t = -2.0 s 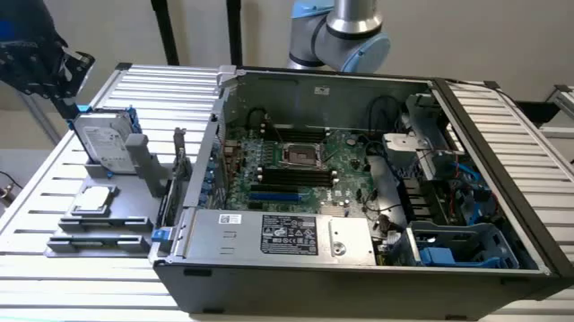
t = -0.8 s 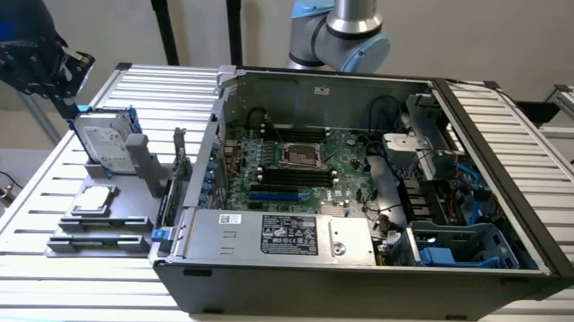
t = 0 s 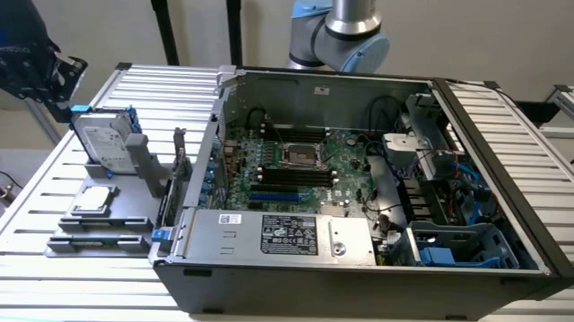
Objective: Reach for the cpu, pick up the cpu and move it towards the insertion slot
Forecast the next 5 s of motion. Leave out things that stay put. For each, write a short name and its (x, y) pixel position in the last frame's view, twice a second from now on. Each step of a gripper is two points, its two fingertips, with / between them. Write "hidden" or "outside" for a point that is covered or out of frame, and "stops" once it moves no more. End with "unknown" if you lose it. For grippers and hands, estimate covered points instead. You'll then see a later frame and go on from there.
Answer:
gripper: (66, 118)/(65, 118) (58, 121)/(58, 121) (55, 122)/(55, 122) (63, 123)/(47, 122) (69, 122)/(40, 121) (76, 123)/(34, 122) (78, 128)/(37, 126) (80, 132)/(40, 131) (83, 137)/(43, 135) (85, 141)/(46, 139) (87, 145)/(49, 143)

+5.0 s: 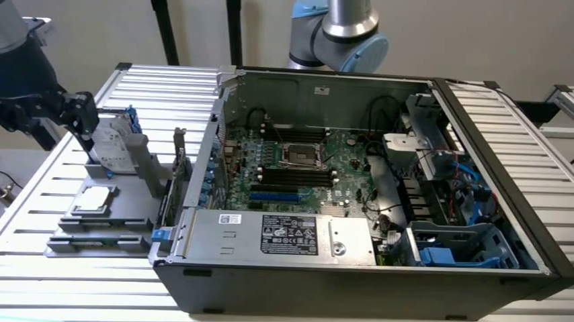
gripper: (87, 145)/(49, 143) (90, 148)/(52, 147) (92, 152)/(54, 151) (94, 156)/(57, 155) (95, 160)/(59, 159) (96, 165)/(60, 164) (97, 170)/(62, 170) (98, 175)/(63, 175) (100, 179)/(65, 178) (101, 182)/(67, 181) (102, 185)/(68, 185)

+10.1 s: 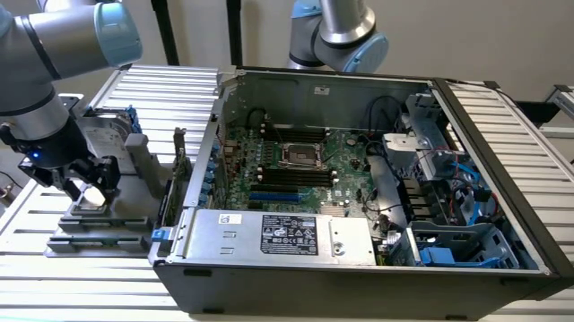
square silver CPU: (93, 198) (93, 198) (93, 198) (93, 198) (90, 192) (87, 186) (84, 181) (80, 174) (78, 165) (78, 156) (80, 147)
gripper: (107, 193)/(74, 193) (105, 193)/(77, 193) (105, 193)/(78, 192) (105, 193)/(78, 192) (104, 192)/(78, 192) (102, 188)/(75, 188) (98, 181)/(70, 181) (95, 174)/(67, 173) (95, 166)/(66, 165) (96, 157)/(66, 156) (99, 148)/(67, 147)

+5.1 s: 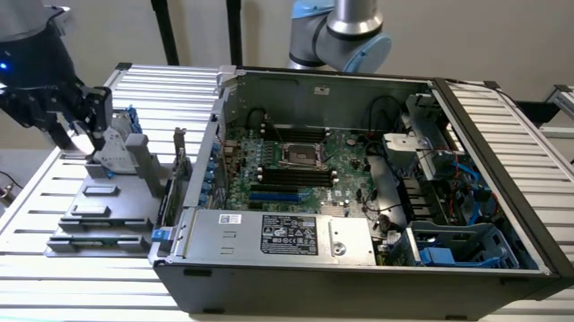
square silver CPU: (81, 146) (90, 137) (99, 128) (112, 123) (128, 120) (144, 119) (161, 118) (177, 117) (193, 116) (208, 115) (224, 114)
gripper: (100, 146)/(67, 145) (108, 137)/(75, 135) (120, 128)/(86, 126) (135, 124)/(101, 122) (151, 123)/(118, 120) (168, 122)/(134, 120) (184, 121)/(151, 119) (200, 121)/(168, 119) (217, 121)/(185, 119) (233, 121)/(201, 119) (247, 120)/(216, 118)

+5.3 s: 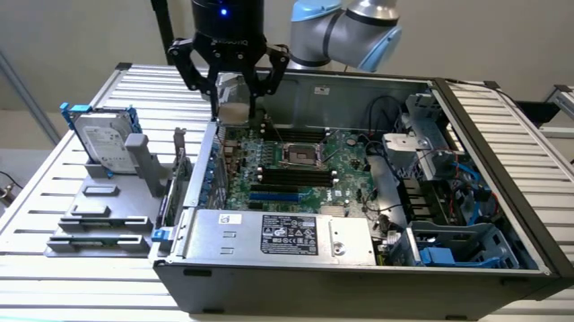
square silver CPU: (233, 114) (244, 111) (254, 109) (263, 106) (272, 102) (280, 99) (289, 95) (292, 95) (296, 96) (299, 96) (303, 96)
gripper: (254, 119)/(223, 117) (264, 117)/(233, 115) (273, 114)/(243, 112) (281, 111)/(252, 109) (289, 108)/(260, 106) (297, 105)/(268, 103) (305, 101)/(277, 99) (311, 99)/(285, 97) (315, 98)/(289, 96) stops

